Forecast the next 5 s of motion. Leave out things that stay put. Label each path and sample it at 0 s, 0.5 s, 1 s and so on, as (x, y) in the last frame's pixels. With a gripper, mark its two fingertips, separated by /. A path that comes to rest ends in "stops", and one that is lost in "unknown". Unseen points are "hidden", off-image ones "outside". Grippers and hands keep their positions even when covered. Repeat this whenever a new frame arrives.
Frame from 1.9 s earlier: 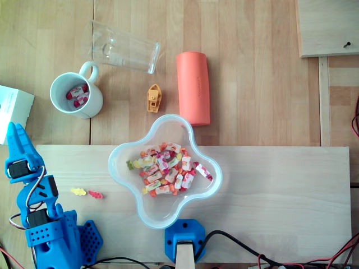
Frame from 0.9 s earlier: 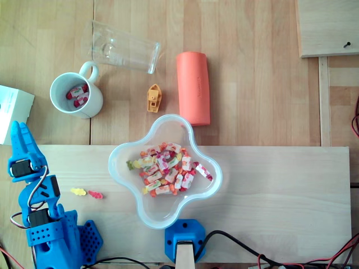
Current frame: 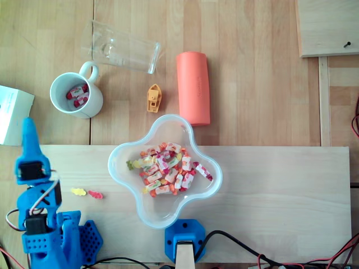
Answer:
gripper: (31, 117)/(30, 116) (97, 125)/(100, 122) (152, 148)/(156, 141) (148, 158)/(154, 150) (148, 159)/(154, 152) (153, 167)/(161, 158) (154, 167)/(163, 159) (161, 161)/(169, 153) (162, 163)/(170, 155) (165, 168)/(173, 161) (163, 169)/(172, 162)

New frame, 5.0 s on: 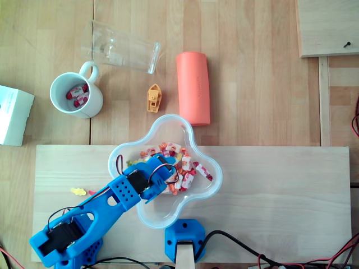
pink and white wrapped candy: hidden hidden hidden (170, 154) (143, 124) (84, 97) (59, 92) (57, 92) (56, 93) (64, 94) (70, 95)
gripper: (163, 169)/(172, 162) (163, 169)/(171, 162) (163, 170)/(168, 166) (174, 160)/(178, 157) (154, 128)/(157, 123) (84, 95)/(84, 90) (61, 93)/(61, 87) (63, 94)/(63, 88) (63, 94)/(63, 89) (75, 99)/(76, 93) (76, 99)/(76, 93)

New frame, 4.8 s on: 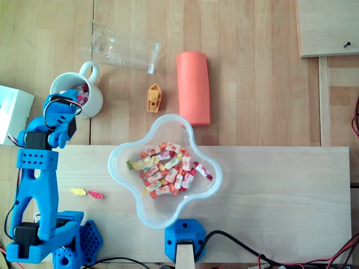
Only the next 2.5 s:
pink and white wrapped candy: (70, 95) (70, 94) (79, 91) (82, 89) stops
gripper: (76, 99)/(76, 93) (76, 99)/(76, 93) (76, 99)/(77, 88) (76, 98)/(77, 88) (26, 105)/(20, 95) (31, 127)/(24, 123)

